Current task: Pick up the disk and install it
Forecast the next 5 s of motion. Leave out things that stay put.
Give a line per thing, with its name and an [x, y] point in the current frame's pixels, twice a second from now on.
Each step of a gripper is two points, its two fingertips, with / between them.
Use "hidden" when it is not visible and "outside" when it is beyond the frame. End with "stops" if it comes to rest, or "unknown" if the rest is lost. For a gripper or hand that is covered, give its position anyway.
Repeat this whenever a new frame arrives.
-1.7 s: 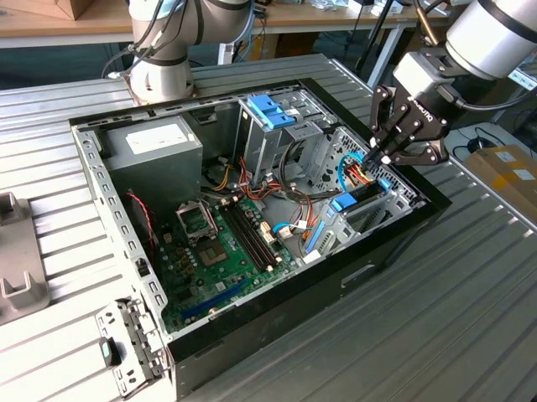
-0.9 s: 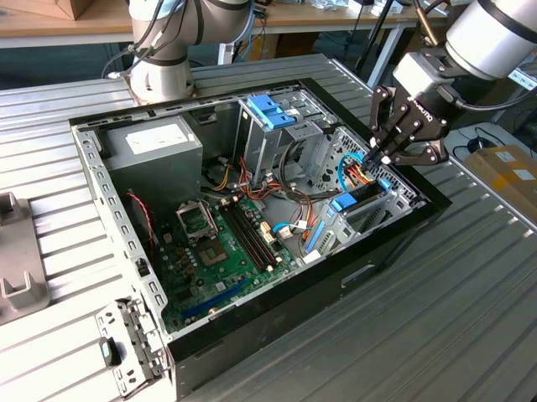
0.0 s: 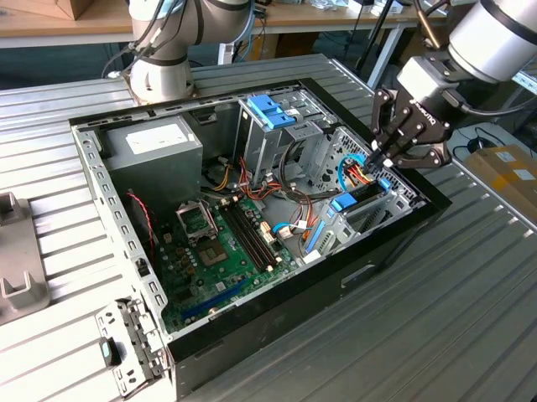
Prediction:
gripper: [374, 164]/[377, 167] [375, 167]/[378, 170] [375, 171]/[378, 174] [374, 173]/[376, 177] [373, 177]/[375, 180] [372, 181]/[374, 184] [373, 181]/[375, 184] [375, 177]/[377, 181] [375, 177]/[377, 180] [374, 176]/[378, 181] [372, 173]/[380, 184]

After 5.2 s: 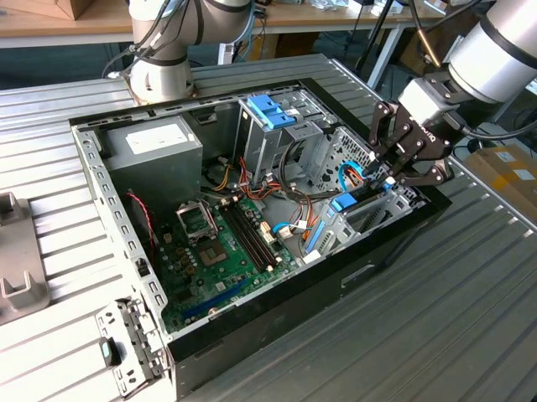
gripper: [372, 173]/[380, 184] [367, 175]/[375, 186] [364, 176]/[373, 187] [364, 176]/[372, 187] [366, 179]/[370, 185] stops

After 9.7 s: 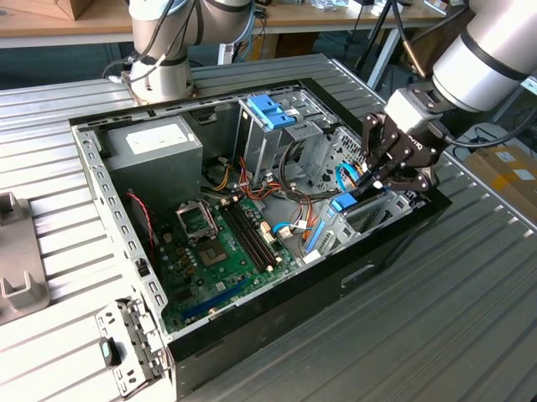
gripper: [366, 184]/[368, 187] [365, 185]/[367, 189] [364, 185]/[367, 189] [362, 182]/[370, 192] [363, 180]/[371, 190] [365, 175]/[373, 186] [367, 171]/[375, 181] [369, 171]/[374, 177] [374, 173]/[374, 173] [379, 171]/[380, 171] [384, 168]/[384, 168]

